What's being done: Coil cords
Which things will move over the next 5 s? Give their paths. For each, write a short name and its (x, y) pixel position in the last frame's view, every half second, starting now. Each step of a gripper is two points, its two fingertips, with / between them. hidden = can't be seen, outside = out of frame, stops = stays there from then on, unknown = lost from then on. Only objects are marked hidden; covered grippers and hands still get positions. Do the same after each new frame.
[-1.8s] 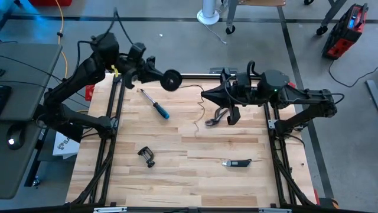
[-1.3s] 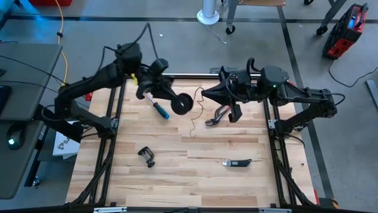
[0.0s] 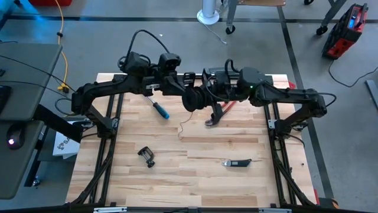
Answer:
black wire spool: (194, 99) (182, 90) (173, 85) (174, 84) (175, 76) (177, 66) (178, 66) (175, 78) (179, 104) (193, 115) (192, 114)
thin red and black wire: (191, 114) (177, 109) (171, 104) (176, 105) (175, 107) (177, 108) (189, 107) (199, 109) (200, 104) (198, 106) (195, 109)
robot's left gripper: (187, 93)/(187, 93) (174, 86)/(174, 86) (164, 80)/(164, 80) (164, 79)/(164, 79) (165, 75)/(164, 75) (167, 60)/(167, 60) (174, 60)/(174, 60) (169, 72)/(169, 72) (174, 98)/(174, 98) (188, 109)/(188, 109) (190, 110)/(190, 110)
robot's right gripper: (185, 94)/(185, 94) (184, 86)/(184, 81) (175, 93)/(176, 87) (168, 99)/(168, 93) (168, 99)/(168, 99) (170, 111)/(170, 111) (188, 110)/(188, 110) (199, 108)/(199, 108) (199, 97)/(199, 97) (194, 94)/(194, 94) (190, 96)/(190, 96)

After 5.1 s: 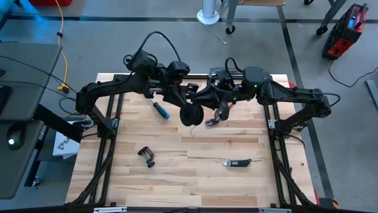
black wire spool: (192, 114) (188, 102) (179, 91) (179, 80) (178, 72) (180, 56) (183, 56) (175, 76) (184, 105) (197, 114) (200, 87)
thin red and black wire: (194, 110) (190, 111) (180, 107) (181, 103) (183, 102) (185, 103) (194, 104) (208, 95) (204, 98) (196, 104) (188, 99)
robot's left gripper: (187, 108)/(187, 108) (180, 98)/(180, 98) (170, 76)/(170, 76) (170, 72)/(170, 72) (169, 70)/(169, 70) (169, 52)/(169, 52) (177, 52)/(177, 52) (169, 73)/(169, 73) (180, 105)/(180, 105) (190, 112)/(190, 112) (191, 86)/(191, 86)
robot's right gripper: (191, 99)/(190, 97) (190, 100)/(189, 93) (182, 105)/(182, 98) (180, 101)/(179, 95) (180, 101)/(180, 101) (180, 109)/(180, 109) (189, 117)/(189, 117) (209, 99)/(209, 99) (206, 87)/(206, 87) (193, 93)/(193, 93) (187, 93)/(187, 93)

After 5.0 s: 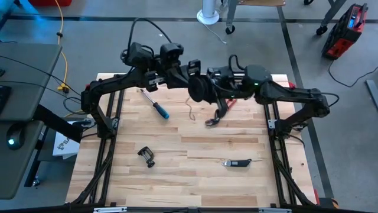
black wire spool: (200, 88) (191, 70) (183, 63) (175, 56) (173, 61) (171, 66) (168, 82) (188, 112) (198, 108) (191, 105) (177, 108)
thin red and black wire: (188, 99) (188, 99) (186, 94) (183, 89) (191, 91) (199, 93) (204, 89) (201, 91) (196, 95) (197, 91) (187, 94)
robot's left gripper: (191, 87)/(191, 87) (181, 64)/(181, 64) (171, 53)/(171, 53) (167, 55)/(167, 55) (162, 51)/(162, 51) (165, 45)/(165, 45) (163, 79)/(163, 79) (182, 109)/(182, 109) (191, 104)/(191, 104) (183, 101)/(183, 101) (169, 103)/(169, 103)
robot's right gripper: (188, 92)/(188, 92) (185, 98)/(185, 98) (182, 97)/(182, 91) (178, 100)/(177, 93) (179, 100)/(179, 99) (190, 107)/(190, 107) (210, 93)/(210, 93) (204, 83)/(204, 83) (193, 87)/(193, 87) (195, 82)/(195, 81) (180, 85)/(182, 79)

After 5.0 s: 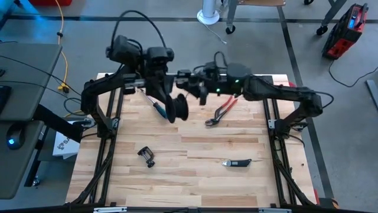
black wire spool: (177, 108) (163, 93) (169, 84) (173, 87) (172, 87) (174, 79) (174, 76) (174, 76) (174, 76) (175, 75) (179, 82)
thin red and black wire: (187, 94) (175, 75) (183, 82) (186, 114) (184, 137) (183, 119) (182, 102) (186, 115) (189, 112) (189, 111) (192, 110)
robot's left gripper: (169, 103)/(169, 103) (153, 88)/(153, 88) (158, 80)/(158, 80) (163, 83)/(163, 83) (164, 81)/(164, 81) (166, 72)/(166, 72) (165, 73)/(165, 73) (164, 73)/(164, 73) (164, 73)/(164, 73) (165, 72)/(165, 72) (166, 70)/(165, 70)
robot's right gripper: (180, 85)/(182, 79) (186, 101)/(186, 92) (196, 82)/(199, 71) (184, 74)/(185, 69) (194, 73)/(196, 67) (184, 90)/(186, 77) (185, 97)/(186, 86) (187, 104)/(187, 93) (188, 115)/(185, 105) (187, 114)/(185, 107) (188, 118)/(187, 116)

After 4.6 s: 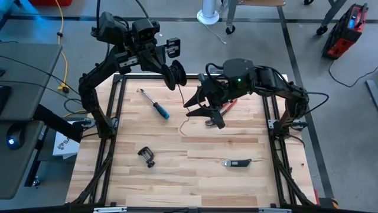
black wire spool: (175, 75) (180, 84) (185, 94) (190, 104) (192, 114) (188, 120) (182, 113) (178, 103) (178, 89) (178, 75) (179, 66)
thin red and black wire: (188, 111) (193, 110) (198, 108) (203, 106) (201, 105) (190, 107) (186, 97) (185, 86) (189, 65) (190, 56) (187, 68)
robot's left gripper: (165, 72)/(165, 72) (166, 69)/(166, 69) (178, 73)/(178, 73) (183, 99)/(183, 99) (187, 106)/(187, 106) (183, 117)/(183, 117) (176, 107)/(176, 107) (172, 92)/(172, 92) (168, 80)/(168, 80) (168, 74)/(168, 74) (169, 72)/(169, 72)
robot's right gripper: (187, 114)/(185, 107) (190, 121)/(190, 120) (209, 120)/(209, 119) (207, 102)/(207, 102) (206, 104)/(206, 104) (188, 106)/(188, 105) (184, 104)/(182, 97) (179, 100)/(177, 92) (193, 90)/(191, 81) (196, 64)/(196, 56) (184, 59)/(184, 59)

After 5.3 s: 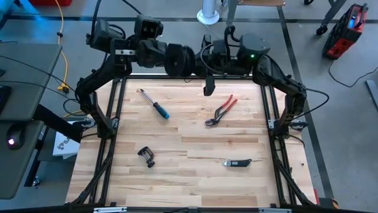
black wire spool: (180, 60) (187, 51) (185, 44) (177, 44) (184, 47) (195, 53) (199, 62) (201, 66) (204, 70) (212, 74) (214, 76)
thin red and black wire: (185, 76) (179, 76) (174, 76) (174, 78) (182, 80) (194, 84) (202, 87) (206, 88) (210, 89) (215, 88) (213, 91)
robot's left gripper: (172, 57)/(172, 57) (177, 34)/(177, 34) (176, 51)/(176, 51) (166, 43)/(166, 43) (170, 36)/(170, 36) (188, 56)/(188, 56) (191, 63)/(191, 63) (191, 58)/(191, 58) (197, 67)/(197, 67) (206, 71)/(206, 71) (207, 76)/(207, 76)
robot's right gripper: (177, 65)/(177, 65) (176, 70)/(176, 70) (173, 73)/(173, 73) (166, 68)/(166, 68) (175, 78)/(175, 78) (194, 75)/(194, 75) (196, 77)/(196, 77) (206, 73)/(206, 73) (203, 64)/(203, 64) (204, 56)/(204, 56) (197, 58)/(197, 58)

